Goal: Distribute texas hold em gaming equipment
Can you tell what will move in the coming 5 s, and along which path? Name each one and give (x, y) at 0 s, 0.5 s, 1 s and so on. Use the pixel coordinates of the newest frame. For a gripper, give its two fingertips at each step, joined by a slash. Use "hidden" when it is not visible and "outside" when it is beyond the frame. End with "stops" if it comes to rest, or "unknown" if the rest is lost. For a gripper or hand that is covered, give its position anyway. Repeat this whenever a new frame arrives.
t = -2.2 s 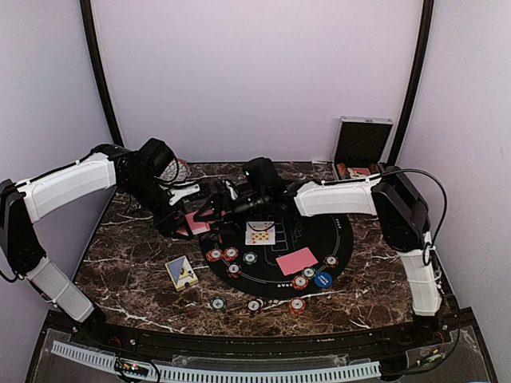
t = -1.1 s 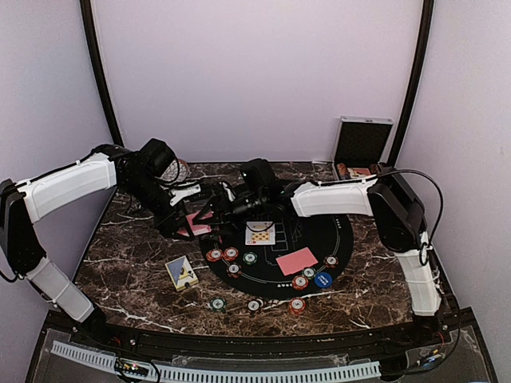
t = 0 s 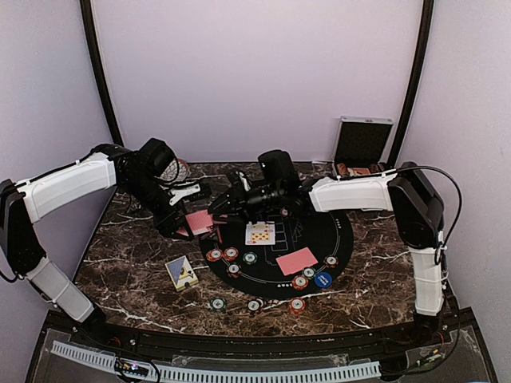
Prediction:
red-backed playing card: (197, 221) (197, 221) (215, 215) (243, 207) (271, 203) (280, 214) (271, 229) (272, 241) stops
robot's right gripper: (209, 212)/(214, 218) (206, 215)/(210, 220) (208, 217)/(209, 217) (240, 193)/(240, 193) (284, 201)/(284, 201) (284, 209)/(284, 209) (277, 223)/(277, 223) (259, 245)/(264, 241) (257, 238)/(270, 234) (281, 226)/(294, 229) (277, 232)/(288, 235)

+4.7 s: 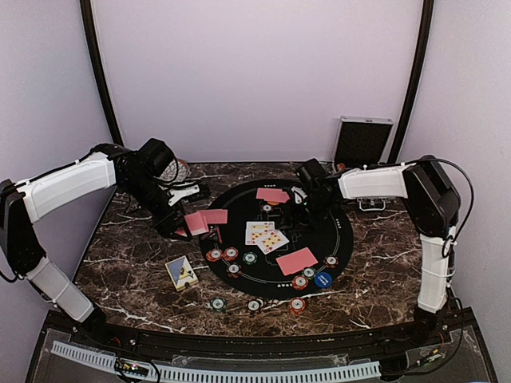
robot's right gripper: (277, 226)/(290, 230) (276, 233)/(286, 236) (276, 234)/(285, 237) (270, 241)/(279, 244) (247, 217)/(265, 225) (207, 224)/(222, 235) (199, 221)/(212, 234) (187, 222)/(199, 235) (190, 225)/(201, 236) (200, 223)/(209, 232) (198, 222)/(208, 232)

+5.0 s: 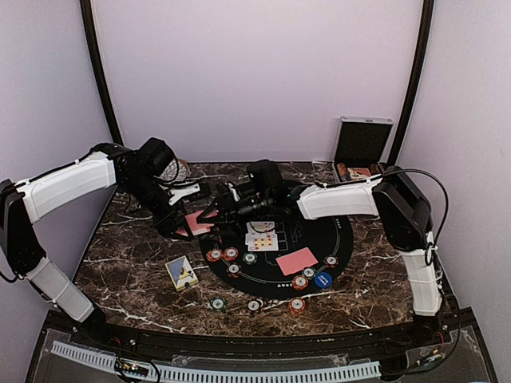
red-backed playing card: (196, 222) (196, 222) (197, 220) (199, 217) (200, 217) (204, 218) (232, 208) (276, 217) (290, 231) stops
robot's right gripper: (198, 221)/(207, 232) (202, 221)/(207, 227) (207, 220)/(209, 222) (206, 212)/(207, 213) (207, 214)/(207, 214) (214, 215)/(214, 215) (238, 202)/(239, 203) (285, 213)/(285, 213) (299, 227)/(299, 227) (301, 226)/(306, 230) (285, 207)/(297, 214)

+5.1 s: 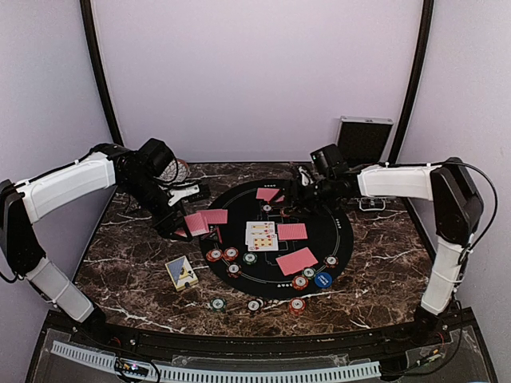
robot's right gripper: (271, 204)/(284, 212) (217, 215)/(228, 228) (194, 213)/(203, 228) (190, 223)/(199, 237) (200, 221)/(206, 230) (205, 219)/(212, 229) (192, 222)/(200, 232) (201, 219)/(207, 226) (205, 217)/(209, 221) (208, 217)/(210, 220) (211, 218)/(212, 220)

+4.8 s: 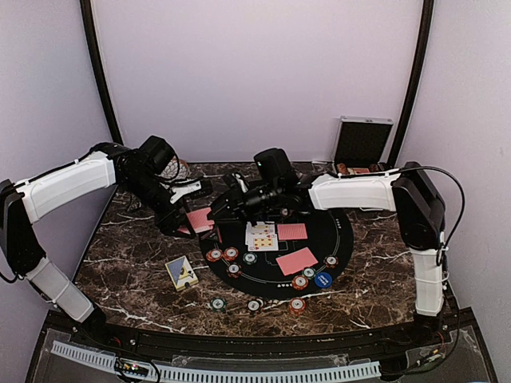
red-backed card deck: (194, 223) (194, 223) (194, 223) (194, 223) (194, 223) (194, 224) (192, 225) (183, 227) (174, 230) (161, 237) (147, 255)
red-backed playing card: (198, 219) (198, 219) (198, 219) (199, 219) (199, 219) (198, 219) (202, 218) (236, 218) (270, 219) (294, 223) (297, 231)
robot's left gripper: (190, 219)/(194, 236) (189, 219)/(193, 236) (189, 219)/(193, 236) (189, 219)/(192, 236) (189, 219)/(192, 236) (189, 220)/(192, 237) (188, 221)/(191, 238) (187, 222)/(191, 239) (177, 224)/(182, 240) (151, 233)/(159, 249) (139, 252)/(146, 269)
robot's right gripper: (210, 217)/(212, 220) (213, 216)/(214, 217) (214, 214)/(215, 216) (212, 212)/(217, 219) (211, 215)/(215, 222) (205, 216)/(209, 221) (206, 221)/(206, 221) (236, 209)/(236, 210) (286, 211)/(286, 211) (302, 227)/(302, 227) (309, 234)/(309, 234)

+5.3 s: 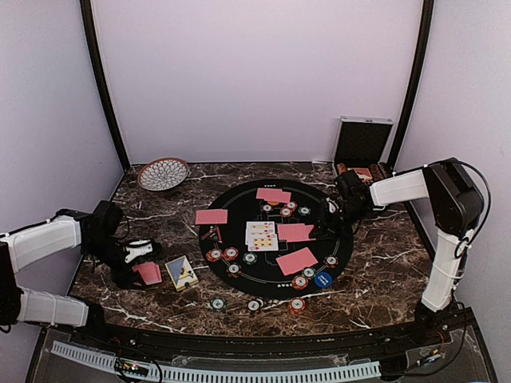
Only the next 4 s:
red-backed card deck: (145, 274) (153, 274) (160, 275) (159, 279) stops
robot's left gripper: (141, 268)/(145, 286) (147, 274)/(149, 292) (158, 269)/(160, 287) (155, 266)/(158, 293) (156, 221)/(167, 244) (140, 204)/(161, 216) (140, 199)/(162, 209) (135, 201)/(159, 209) (129, 201)/(153, 208)
robot's right gripper: (311, 235)/(315, 238) (315, 232)/(323, 235) (317, 220)/(326, 224) (316, 218)/(328, 223) (318, 202)/(343, 210) (367, 201)/(396, 205) (396, 194)/(424, 203) stops

